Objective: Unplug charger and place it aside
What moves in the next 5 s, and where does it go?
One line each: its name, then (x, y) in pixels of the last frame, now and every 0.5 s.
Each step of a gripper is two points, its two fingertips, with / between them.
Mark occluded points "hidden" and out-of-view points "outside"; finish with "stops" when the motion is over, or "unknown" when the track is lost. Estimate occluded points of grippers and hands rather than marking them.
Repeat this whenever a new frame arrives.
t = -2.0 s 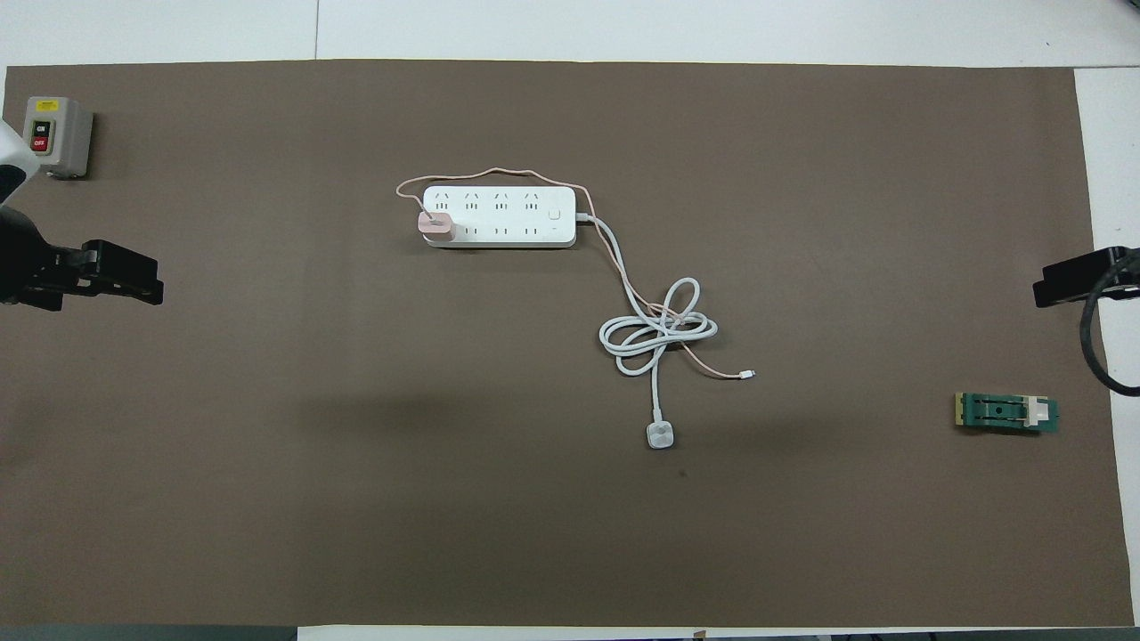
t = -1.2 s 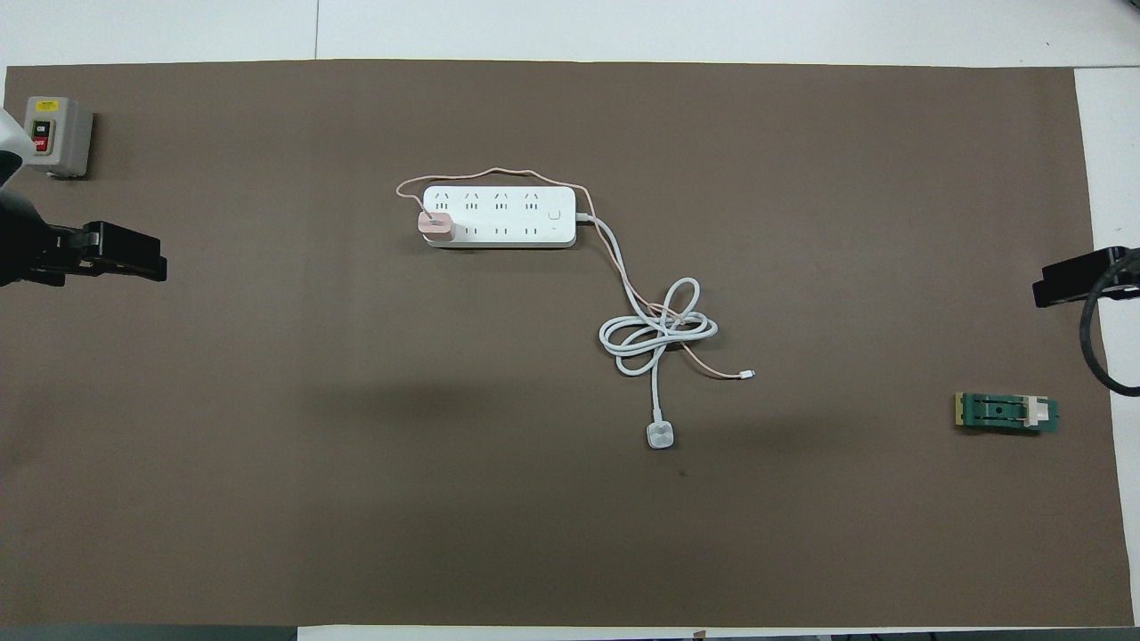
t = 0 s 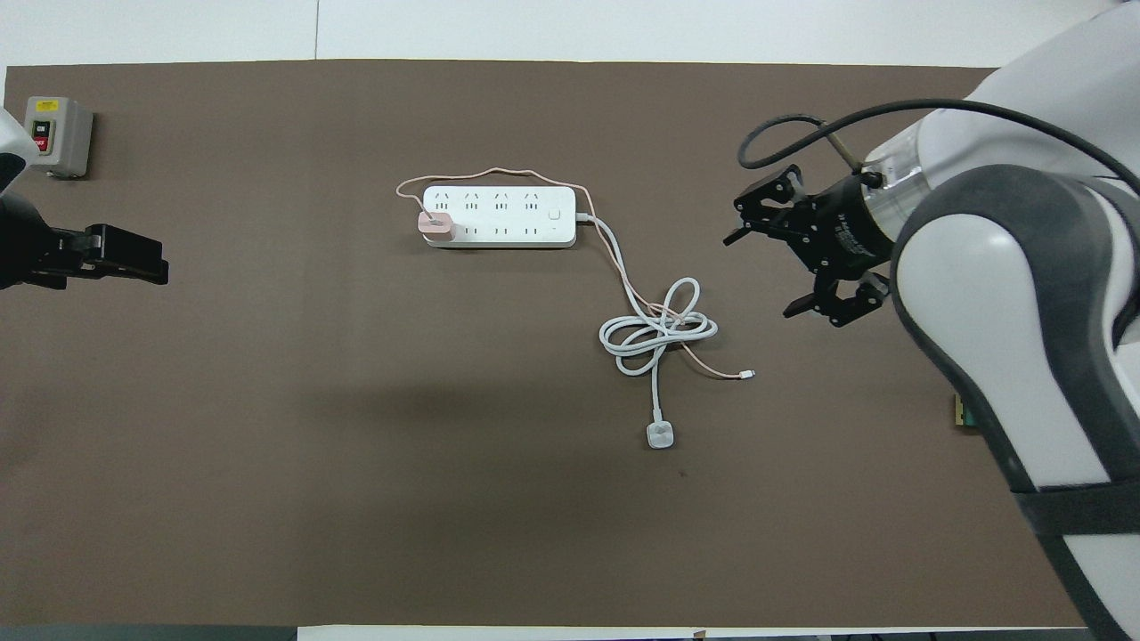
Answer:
robot's left gripper: (157, 272)/(60, 277) (154, 273)/(57, 279) (140, 274)/(43, 282) (129, 273)/(38, 320) (264, 221)/(231, 298) (369, 203)/(363, 270) (399, 182)/(399, 246) (405, 180)/(407, 244) (432, 184)/(436, 247) (434, 189)/(439, 251) (435, 201)/(439, 245)
robot's right gripper: (789, 306)/(734, 241) (649, 302)/(622, 229) (579, 273)/(567, 207) (545, 256)/(538, 198) (534, 256)/(525, 198) (535, 248)/(527, 190) stops

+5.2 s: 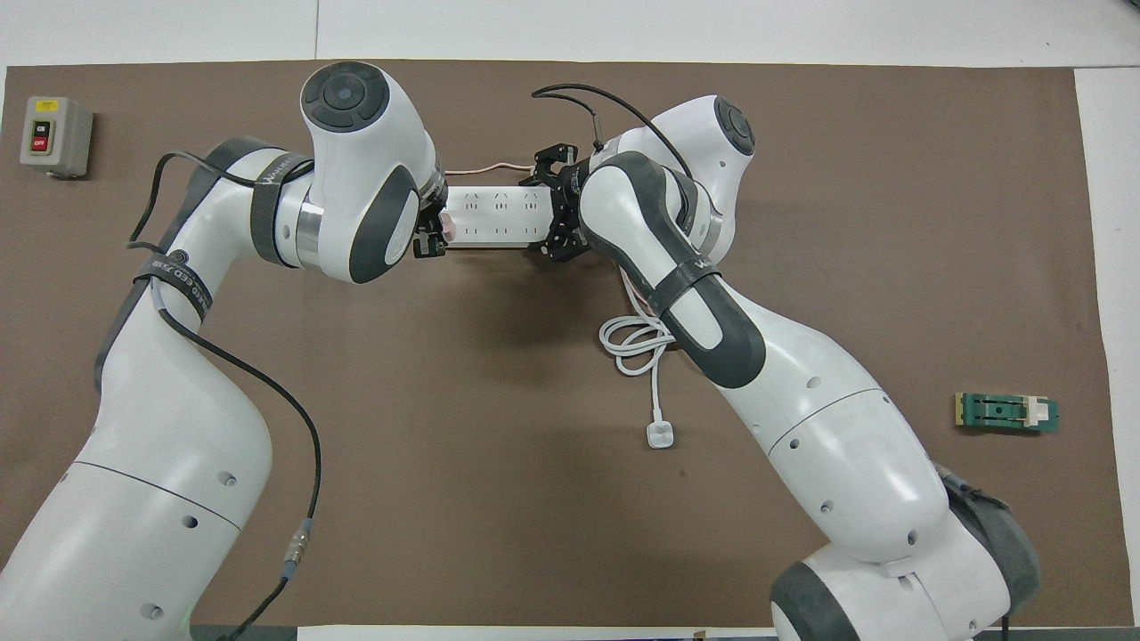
pink charger with cable: (435, 224) (436, 224) (429, 221) (397, 221) (322, 243) (280, 287) (239, 344) (206, 338) (209, 351) (193, 348) (177, 342)
robot's left gripper: (436, 204)/(439, 240) (438, 215)/(439, 233) (431, 211)/(431, 230) (394, 210)/(391, 231) (330, 237)/(313, 254) (297, 283)/(277, 296) (258, 347)/(234, 352) (201, 333)/(181, 334) (214, 347)/(196, 348) (161, 383)/(134, 384) (107, 383)/(46, 383)
robot's right gripper: (533, 244)/(525, 188) (533, 244)/(524, 188) (533, 244)/(524, 188) (533, 244)/(524, 188) (522, 240)/(511, 180) (549, 223)/(535, 152) (627, 211)/(606, 130) (795, 200)/(762, 106) (967, 212)/(883, 162) (1074, 215)/(968, 218) (1085, 262)/(985, 274)

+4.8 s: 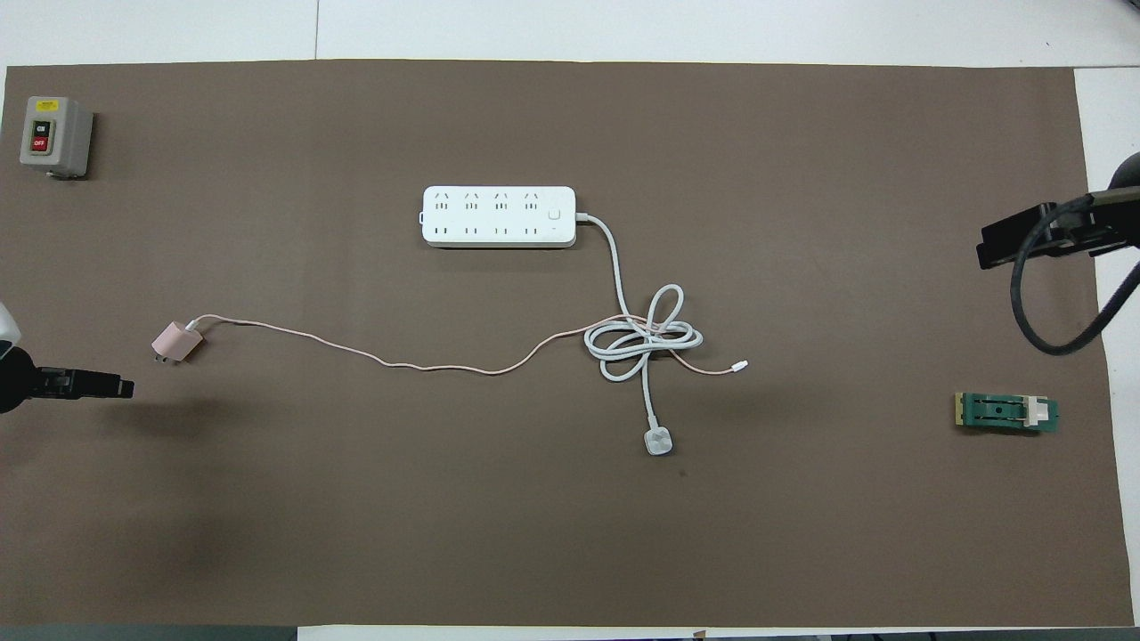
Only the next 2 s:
robot's left gripper: (124, 389)/(66, 390) (89, 347)/(21, 351) (73, 316)/outside (61, 342)/outside (125, 317)/(26, 332)
robot's right gripper: (1091, 242)/(988, 254) (1114, 257)/(1014, 268) (1126, 303)/(1025, 313) outside/(1037, 304) outside/(1038, 293)

